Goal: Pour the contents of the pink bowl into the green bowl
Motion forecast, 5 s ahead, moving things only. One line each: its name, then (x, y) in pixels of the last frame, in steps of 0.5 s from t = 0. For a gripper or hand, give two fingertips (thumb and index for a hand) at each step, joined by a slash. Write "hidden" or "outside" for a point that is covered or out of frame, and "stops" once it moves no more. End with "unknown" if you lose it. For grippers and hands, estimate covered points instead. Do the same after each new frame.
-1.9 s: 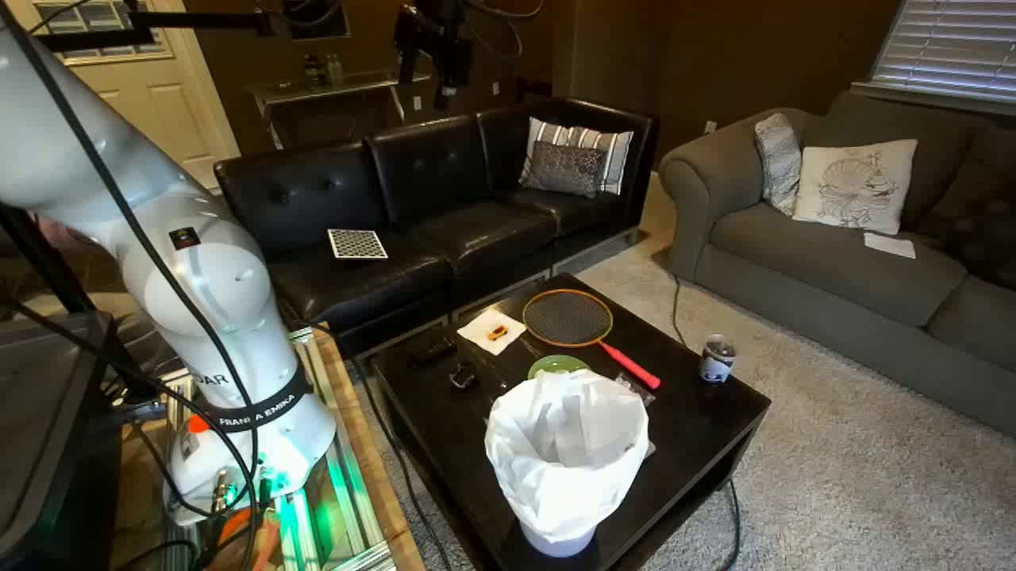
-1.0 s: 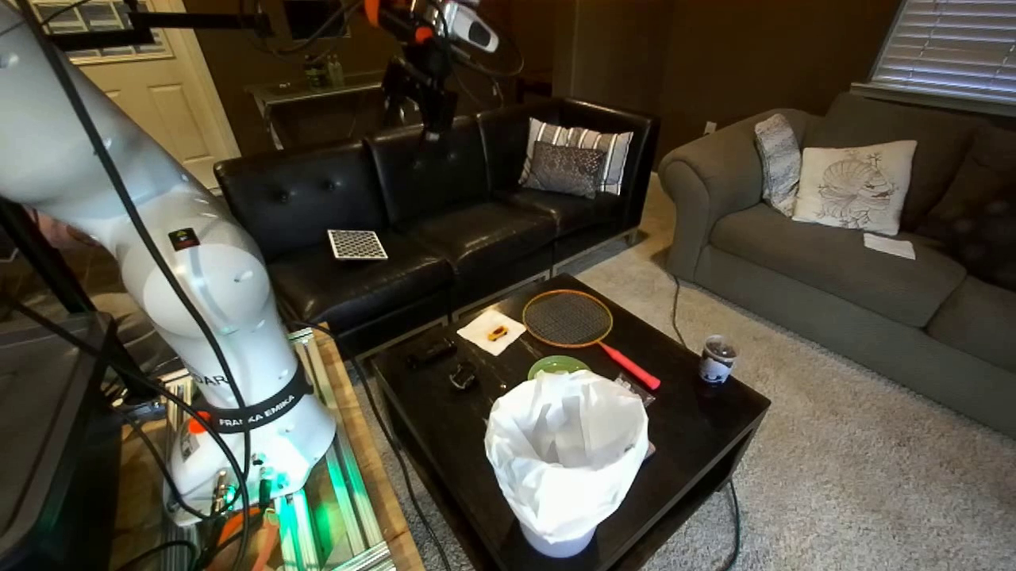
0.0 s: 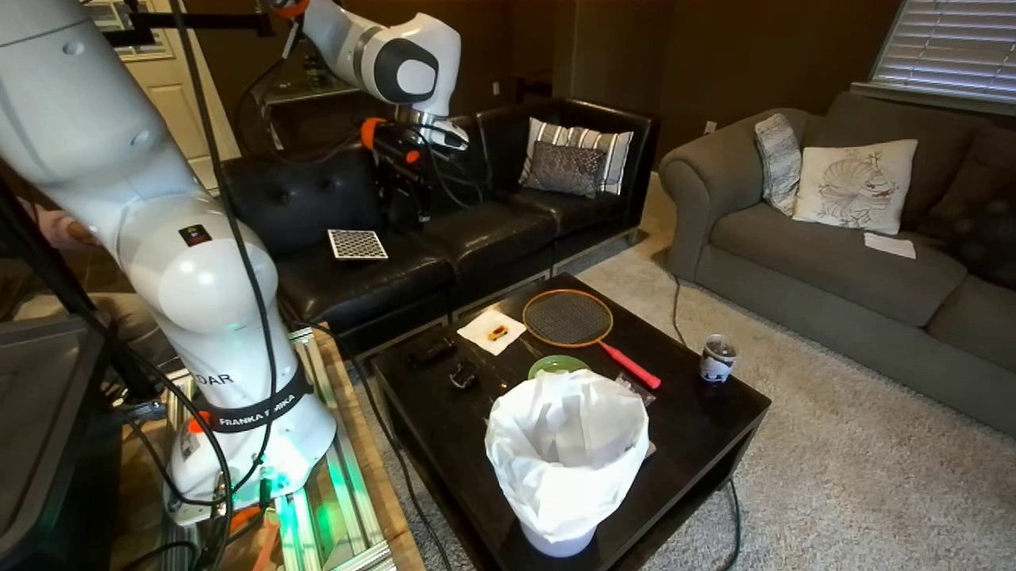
human hand on the left: outside outside outside outside outside outside outside (16, 170)/(26, 184) (26, 172)/(37, 187) (34, 178)/(45, 195) (53, 194)/(64, 216)
gripper: (420, 231)/(390, 212) (443, 268)/(414, 251) (466, 304)/(441, 285) (465, 315)/(443, 295) (489, 345)/(471, 321) (504, 354)/(487, 330) (532, 363)/(523, 335) (552, 379)/(554, 350) (553, 389)/(560, 363) (546, 395)/(555, 372) (553, 403)/(564, 380)

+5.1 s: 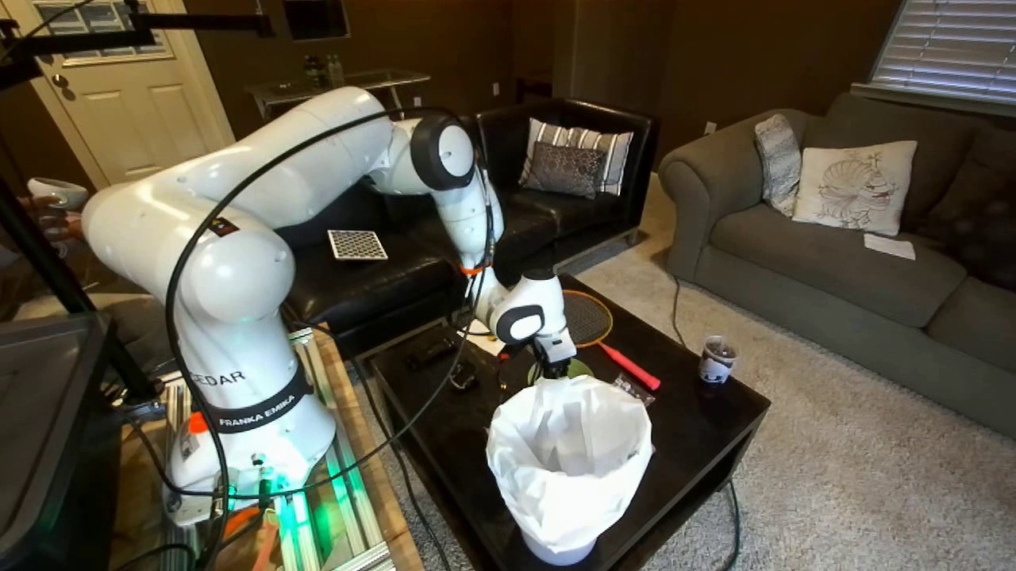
pink bowl: hidden hidden hidden hidden hidden (532, 377) (536, 366) (543, 346) (545, 337) stops
small white pieces: hidden hidden hidden hidden hidden (530, 381) (534, 370) (541, 349) (543, 340) stops
gripper: (553, 405)/(565, 382) (561, 415)/(572, 397) (567, 416)/(571, 410) (568, 414)/(569, 413) (563, 404)/(564, 403) (547, 378)/(548, 377) (540, 347)/(540, 346) (547, 320)/(547, 319) stops

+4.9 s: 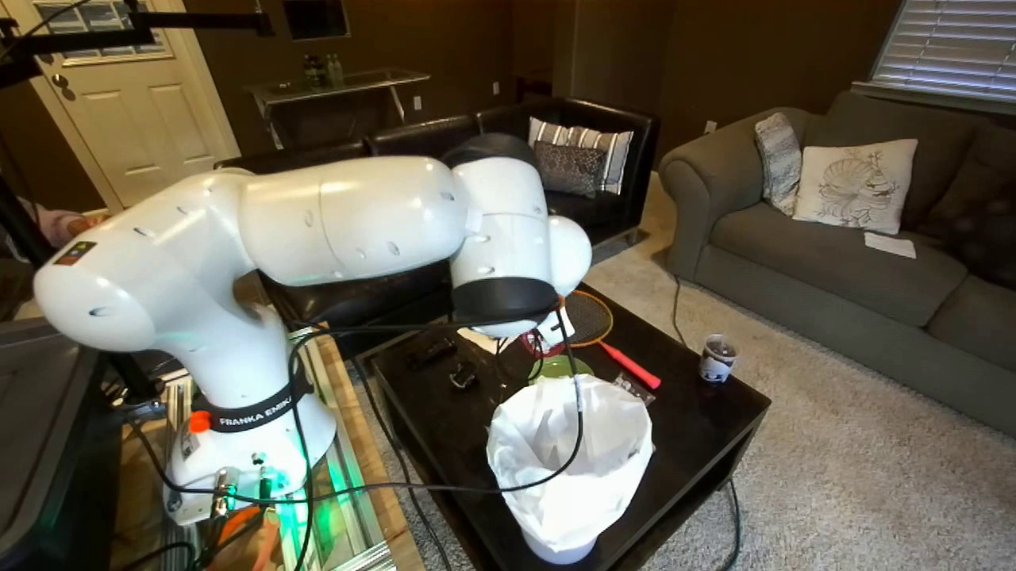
pink bowl: (543, 336) hidden hidden hidden (560, 324) (564, 320) (569, 315) (571, 314) hidden hidden hidden
small white pieces: (538, 339) hidden hidden hidden hidden hidden (565, 370) (561, 371) (560, 371) (560, 371) hidden
gripper: (551, 316)/(552, 315) (562, 303)/(562, 302) (554, 297)/(555, 296) (559, 299)/(559, 298) (562, 296)/(562, 295) (569, 293)/(569, 292) (574, 290)/(574, 289) (576, 293)/(576, 292) (573, 293)/(574, 291) (574, 288)/(575, 287) (583, 277)/(583, 276)

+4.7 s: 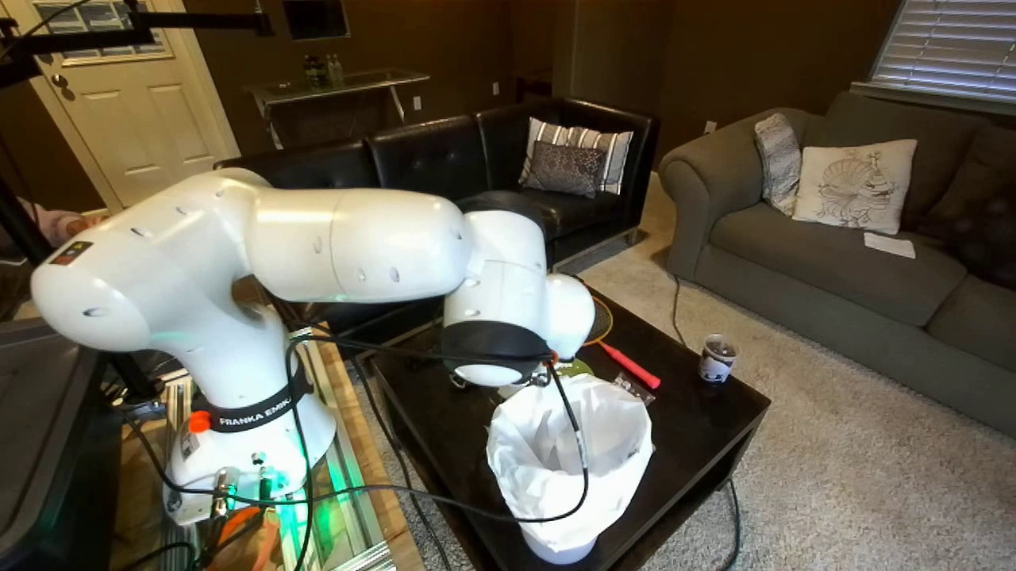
pink bowl: hidden hidden (573, 279) (570, 278) hidden hidden (526, 337) (527, 355) (526, 378) (523, 393) (522, 400)
gripper: (577, 285)/(577, 284) (583, 272)/(584, 271) (581, 267)/(581, 266) (576, 267)/(577, 266) (541, 284)/(541, 283) (523, 289)/(523, 288) (524, 310)/(524, 309) (525, 335)/(525, 334) (526, 362)/(526, 361) (524, 374)/(524, 373) (526, 383)/(525, 382)

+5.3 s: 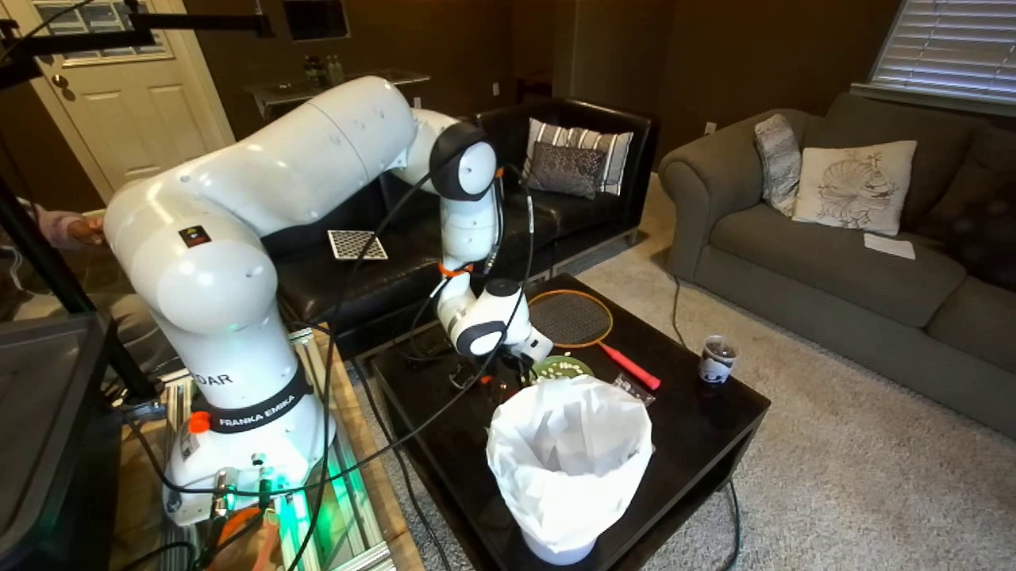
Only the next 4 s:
human hand on the left: outside outside outside outside outside (48, 155)/(72, 170) (81, 159)/(106, 173) (101, 164)/(123, 174) (115, 173)/(135, 180)
gripper: (527, 390)/(527, 389) (531, 393)/(531, 392) (527, 400)/(524, 387) (532, 397)/(526, 372) (534, 370)/(523, 346) (537, 347)/(520, 328) (546, 345)/(525, 329) (560, 342)/(536, 330) (568, 340)/(543, 330)

